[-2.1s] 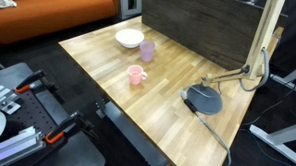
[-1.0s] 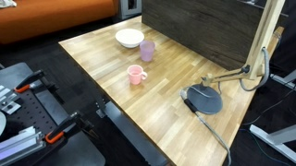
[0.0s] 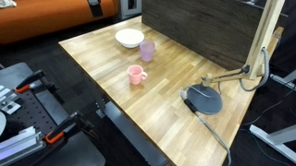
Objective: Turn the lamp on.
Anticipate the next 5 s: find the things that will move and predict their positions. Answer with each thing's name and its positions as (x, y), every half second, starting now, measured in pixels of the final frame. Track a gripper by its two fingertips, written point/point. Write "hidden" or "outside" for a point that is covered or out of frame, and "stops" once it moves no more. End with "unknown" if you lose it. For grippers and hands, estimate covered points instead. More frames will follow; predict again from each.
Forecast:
gripper: (101, 13)/(98, 1) (107, 19)/(106, 7) (138, 54)/(137, 40) (141, 55)/(140, 41) (147, 68)/(145, 53) (165, 80)/(161, 65) (165, 80)/(162, 65) (171, 92)/(167, 76) (173, 94)/(168, 79) (180, 100)/(175, 84) (186, 109)/(180, 94)

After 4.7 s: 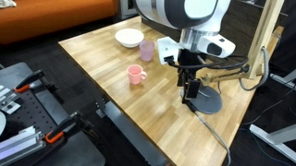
gripper: (184, 103)/(179, 87) (187, 113)/(182, 98) (186, 107)/(184, 99) (187, 102)/(187, 102) (189, 102)/(189, 101) (193, 105)/(192, 105) (193, 104)/(193, 104) (201, 108)/(201, 108) (198, 108)/(198, 108) (196, 104)/(196, 104) (190, 105)/(190, 105)

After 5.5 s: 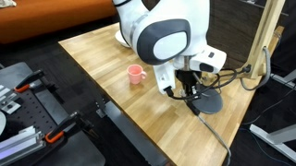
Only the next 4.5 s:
gripper: (189, 101)/(189, 101) (191, 104)/(191, 104) (194, 105)/(193, 104) (192, 106)/(192, 106) (193, 105)/(193, 105) (194, 105)/(194, 105) (193, 104)/(193, 104) (193, 104)/(193, 103) (193, 105)/(193, 105) (188, 115)/(187, 108)

